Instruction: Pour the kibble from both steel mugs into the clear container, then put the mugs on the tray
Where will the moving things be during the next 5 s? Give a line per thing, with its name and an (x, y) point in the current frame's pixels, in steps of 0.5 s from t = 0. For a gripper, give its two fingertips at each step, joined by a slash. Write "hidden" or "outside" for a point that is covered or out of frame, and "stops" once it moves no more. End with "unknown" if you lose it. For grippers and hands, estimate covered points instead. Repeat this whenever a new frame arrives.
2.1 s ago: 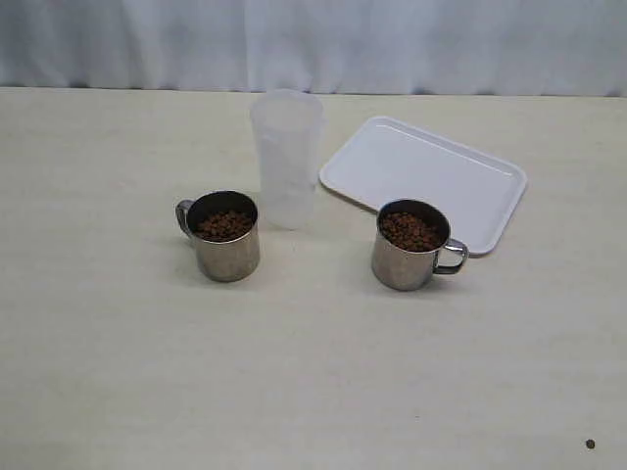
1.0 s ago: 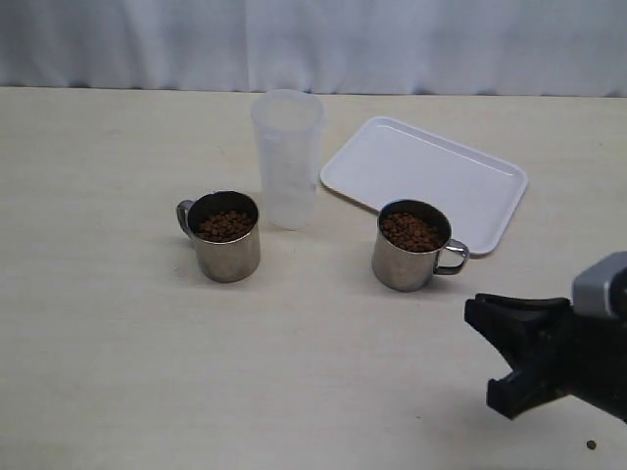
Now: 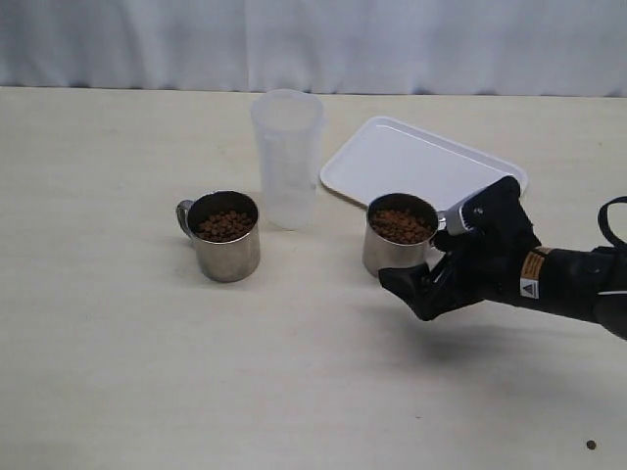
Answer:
steel mug: (400, 237) (393, 236) (386, 235) (383, 235) (393, 202) (400, 47) (347, 20) (321, 34) (307, 45) (304, 53) (304, 50)
robot's right gripper: (391, 272)/(429, 246) (380, 260)/(415, 231) (366, 254)/(397, 222) (356, 255)/(385, 221) (380, 226)/(410, 196) (384, 85)/(426, 43) (343, 59)/(377, 9) (335, 69)/(361, 13) (315, 74)/(333, 15) (320, 89)/(327, 31) (319, 77)/(321, 17)

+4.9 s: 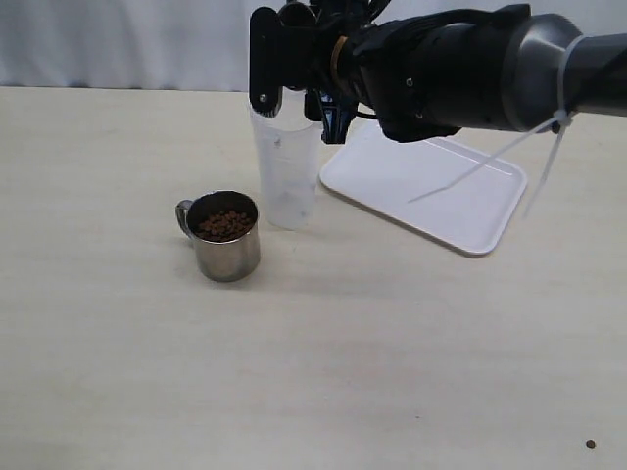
steel mug: (304, 50) (305, 49) (309, 47) (312, 45) (315, 43) (316, 41) (316, 40) (316, 38) (312, 37) (308, 35) (302, 35)
robot's right gripper: (318, 78)/(322, 17) (322, 77)/(318, 17) (319, 75)/(309, 18) (326, 73)/(309, 17) (329, 71)/(305, 19) (332, 69)/(305, 20) (341, 65)/(315, 14) (336, 65)/(310, 14) (330, 66)/(299, 17) (323, 65)/(287, 20) (328, 61)/(285, 22)

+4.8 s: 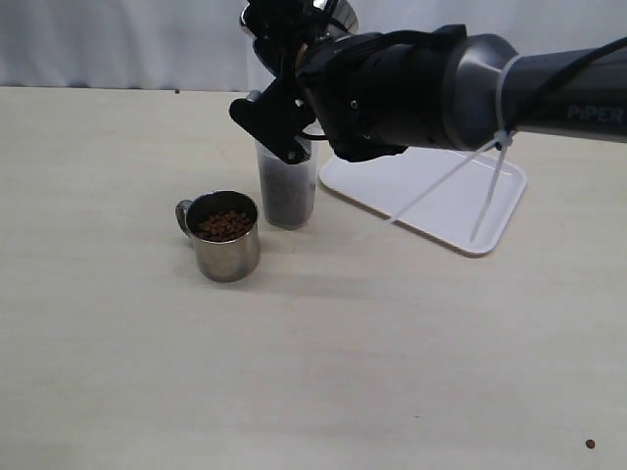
steel mug: (304, 35) (300, 35) (292, 35) (282, 35) (280, 33) (353, 105) (426, 222) (417, 248) (414, 261) stops
robot's right gripper: (327, 62)/(286, 21) (327, 61)/(284, 23) (319, 61)/(272, 28) (308, 54)/(255, 31) (296, 55)/(239, 40) (370, 66)/(383, 0) (401, 241)/(419, 198) (391, 288)/(405, 245) (425, 203)/(458, 178) outside (578, 276)/(583, 274)

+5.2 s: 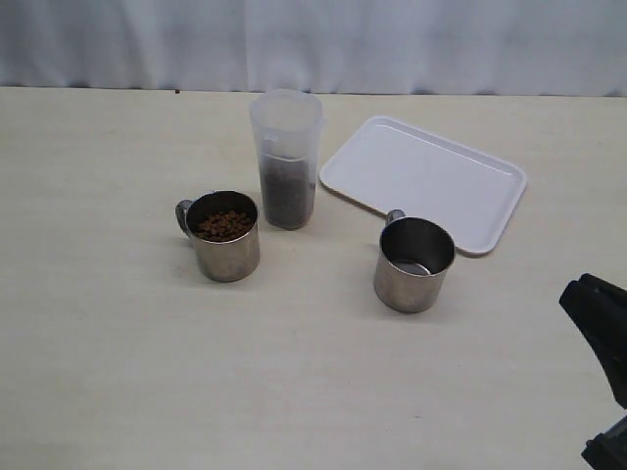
robot's left gripper: outside outside outside outside outside outside outside (110, 315)/(110, 315) (166, 252)/(208, 287) (185, 239)/(225, 273) (196, 226)/(229, 262)
robot's right gripper: (571, 280)/(576, 278) (592, 257)/(597, 255) outside outside stops

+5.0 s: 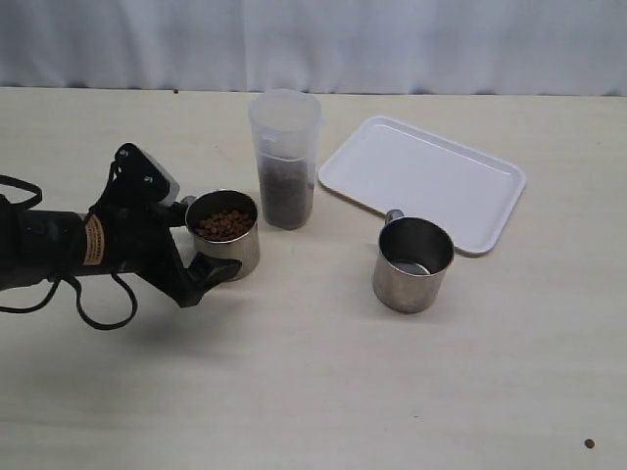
steel mug: (224, 236) (229, 236) (232, 238) (234, 233) (185, 211) (210, 70) (232, 53) (235, 50) (238, 47) (240, 54) (240, 43)
robot's left gripper: (196, 226)/(229, 262) (214, 228)/(238, 264) (238, 230)/(256, 268) (240, 226)/(258, 256) (180, 206)/(206, 233) (177, 51)/(218, 95) (200, 30)/(233, 81) (194, 23)/(227, 75) (218, 15)/(242, 70) (223, 28)/(236, 84) (227, 7)/(236, 65)

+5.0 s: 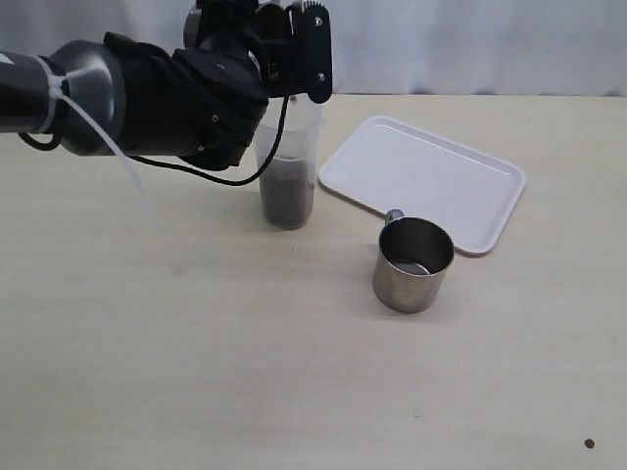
steel mug: (240, 41) (243, 42) (247, 41) (250, 40) (253, 39) (256, 38) (278, 30) (274, 31) (267, 32) (263, 39) (254, 35)
robot's left gripper: (227, 7)/(236, 65) (234, 8)/(234, 66) (246, 3)/(239, 60) (249, 4)/(236, 59) (257, 8)/(234, 59) (266, 12)/(235, 58) outside/(251, 38) outside/(242, 31) outside/(233, 23) (277, 21)/(228, 51) (270, 13)/(222, 48)

